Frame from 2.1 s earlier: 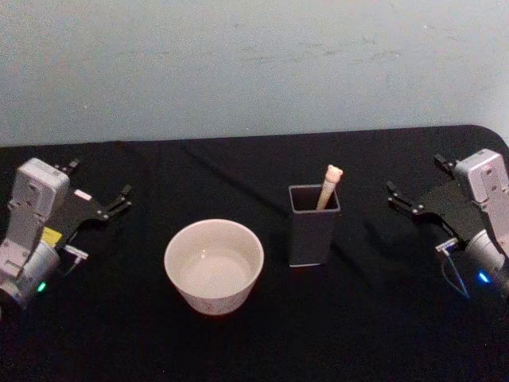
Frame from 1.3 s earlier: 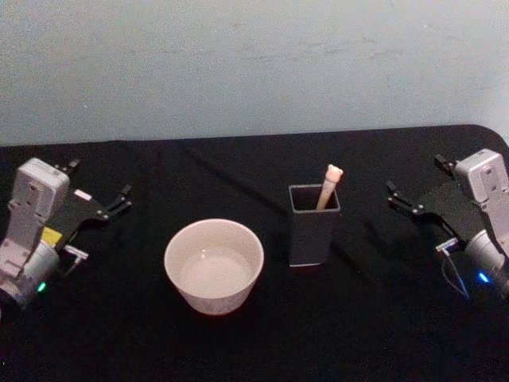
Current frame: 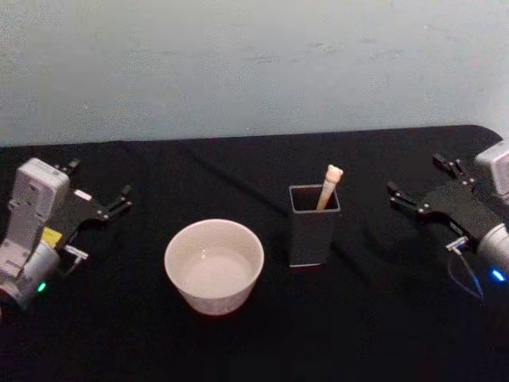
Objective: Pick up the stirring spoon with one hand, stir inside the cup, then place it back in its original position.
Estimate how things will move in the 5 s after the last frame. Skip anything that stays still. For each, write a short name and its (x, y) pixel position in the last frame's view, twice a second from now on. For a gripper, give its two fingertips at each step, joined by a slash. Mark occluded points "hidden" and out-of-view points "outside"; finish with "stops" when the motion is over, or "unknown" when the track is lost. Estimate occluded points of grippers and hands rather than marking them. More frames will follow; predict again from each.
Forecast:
robot's right gripper: (394, 185)/(438, 159) (382, 212)/(419, 180) (347, 208)/(380, 174) (328, 190)/(360, 159) (320, 191)/(350, 162) (319, 190)/(350, 161) (320, 190)/(351, 161) (324, 185)/(345, 165) (332, 179)/(340, 171) stops

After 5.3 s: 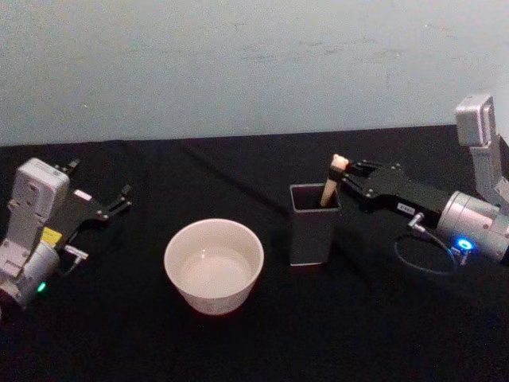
metal spoon with cream handle: (323, 204) (328, 170) (327, 139) (302, 144) (266, 177) (242, 227) (222, 249) (202, 246) (208, 223) (234, 224) (243, 246)
robot's right gripper: (336, 168)/(343, 162) (347, 130)/(354, 124) (353, 95)/(361, 89) (327, 92)/(334, 86) (283, 134)/(290, 127) (252, 190)/(258, 181) (229, 215)/(234, 206) (205, 213)/(211, 203) (209, 184)/(216, 176) (241, 184)/(248, 176) (253, 210)/(258, 201)

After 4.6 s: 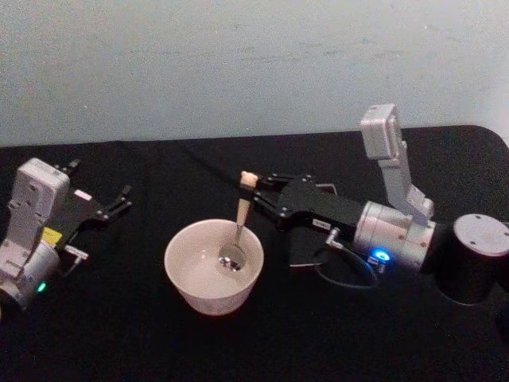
metal spoon with cream handle: (240, 225) (238, 249) (215, 256) (208, 239) (225, 219) (243, 229) (223, 245) (208, 247) (223, 224) (241, 235) (235, 255)
robot's right gripper: (246, 187)/(253, 179) (249, 216)/(255, 207) (219, 226)/(224, 216) (209, 204)/(215, 195) (230, 183)/(237, 176) (254, 197)/(260, 189) (231, 222)/(237, 213) (209, 213)/(216, 205) (222, 184)/(229, 178) (245, 193)/(251, 186) (241, 224)/(247, 216)

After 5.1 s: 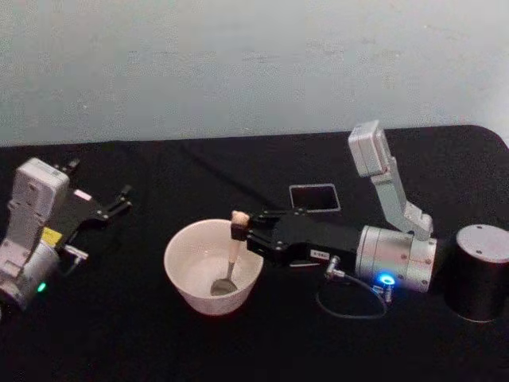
metal spoon with cream handle: (232, 259) (212, 251) (215, 224) (243, 228) (239, 240) (235, 228) (243, 205) (270, 163) (314, 138) (336, 146) (334, 168)
robot's right gripper: (237, 227)/(243, 219) (215, 217)/(221, 209) (219, 189)/(226, 183) (247, 193)/(253, 186) (247, 213)/(253, 205) (242, 191)/(249, 184) (253, 169)/(259, 163) (288, 120)/(295, 117) (343, 95)/(349, 92) (367, 106)/(374, 104) (353, 131)/(360, 128)

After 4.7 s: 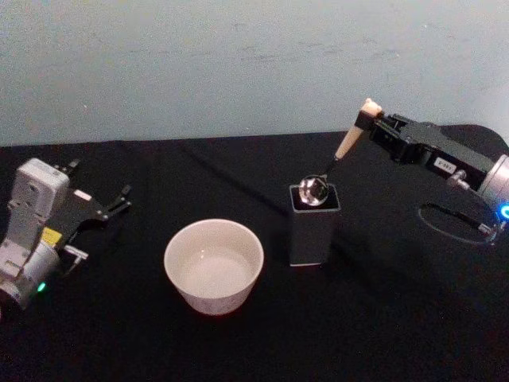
metal spoon with cream handle: (340, 154) (330, 178) (323, 197) (320, 208) stops
robot's right gripper: (364, 115)/(371, 113) (347, 141)/(354, 138) (338, 162)/(345, 159) (333, 175)/(340, 171) (330, 182)/(337, 178) (330, 182)/(337, 178) (331, 181)/(338, 178) (323, 184)/(341, 174) (318, 188)/(348, 171) (321, 172)/(354, 156) (361, 118)/(406, 105)

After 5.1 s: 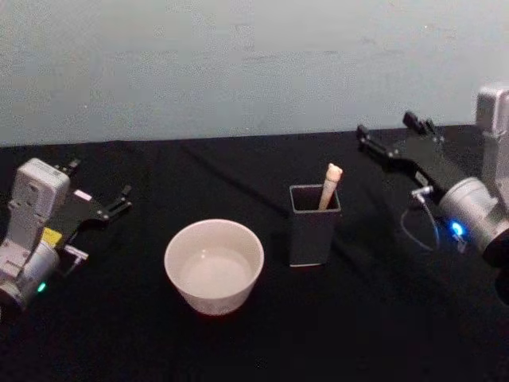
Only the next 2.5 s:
robot's right gripper: (363, 130)/(409, 117) (360, 190)/(403, 174) stops

